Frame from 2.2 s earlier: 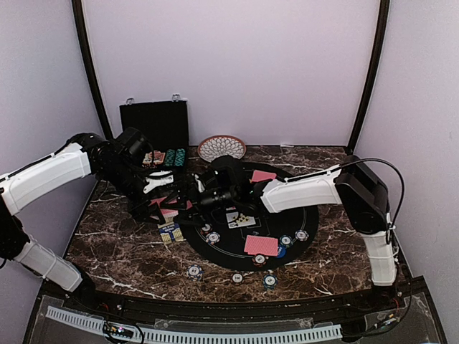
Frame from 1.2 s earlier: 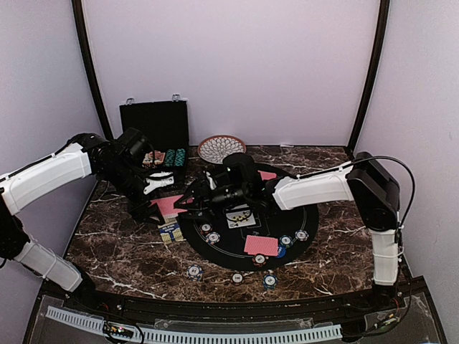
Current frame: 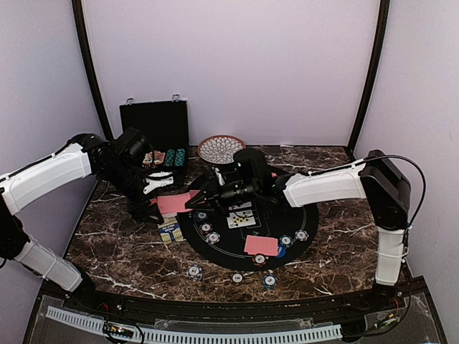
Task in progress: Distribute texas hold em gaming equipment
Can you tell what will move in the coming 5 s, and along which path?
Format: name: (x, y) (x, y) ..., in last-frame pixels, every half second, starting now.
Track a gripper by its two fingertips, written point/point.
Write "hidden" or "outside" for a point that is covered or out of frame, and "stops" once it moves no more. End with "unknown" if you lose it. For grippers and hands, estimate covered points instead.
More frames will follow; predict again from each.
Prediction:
red-backed playing card: (174, 203) (209, 196) (258, 198) (266, 208) stops
right gripper: (185, 205)/(186, 207) (219, 196)/(219, 198) (264, 197)/(265, 199) (272, 207)/(273, 209) (273, 199)/(272, 205) (245, 185)/(243, 195) (190, 193)/(193, 201) (165, 202)/(176, 216) (161, 204)/(174, 218) (166, 206)/(175, 218) (173, 205)/(178, 214)

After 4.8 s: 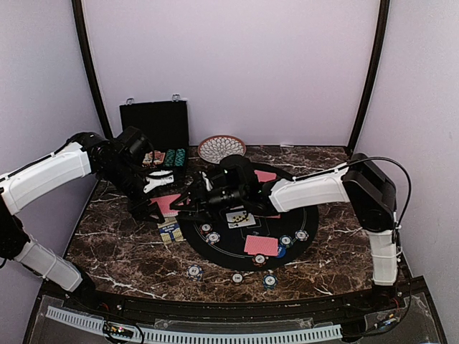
deck of red-backed playing cards: (164, 206) (164, 206) (164, 206) (164, 206) (164, 206) (163, 207) (163, 210) (163, 212) (163, 212) (163, 214) (151, 226)
red-backed playing card: (167, 204) (169, 204) (169, 204) (170, 204) (173, 203) (191, 202) (229, 200) (268, 199) (270, 213) (270, 219) (270, 219)
left gripper: (173, 178)/(163, 220) (173, 178)/(163, 220) (173, 178)/(163, 220) (173, 178)/(163, 220) (173, 178)/(163, 220) (173, 180)/(163, 221) (173, 184)/(161, 223) (172, 188)/(159, 225) (172, 188)/(159, 225) (173, 191)/(159, 227) (162, 205)/(149, 237)
right gripper: (170, 206)/(176, 216) (176, 204)/(179, 212) (170, 198)/(178, 212) (174, 205)/(179, 213) (179, 204)/(182, 209) (198, 203)/(200, 205) (236, 200)/(237, 203) (273, 198)/(274, 200) (275, 213)/(276, 216) (280, 207)/(280, 213) (280, 194)/(278, 202)

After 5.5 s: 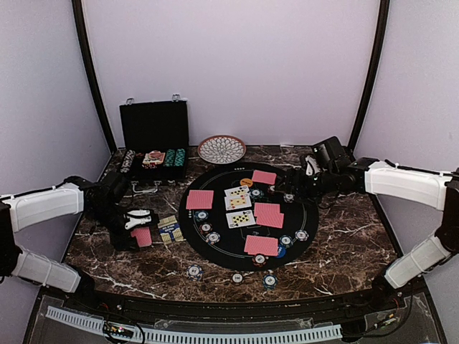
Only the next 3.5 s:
left gripper: (151, 219)/(138, 248) (154, 222)/(141, 252) (155, 204)/(145, 237) (146, 172)/(147, 208) (129, 174)/(142, 206) (121, 175)/(138, 205) (117, 176)/(135, 205) (113, 177)/(132, 204)
right gripper: (279, 181)/(275, 190) (282, 182)/(279, 191) (297, 174)/(294, 183) (329, 167)/(326, 177) (360, 184)/(354, 195) (364, 188)/(358, 199) (360, 186)/(354, 197) (355, 185)/(350, 195)

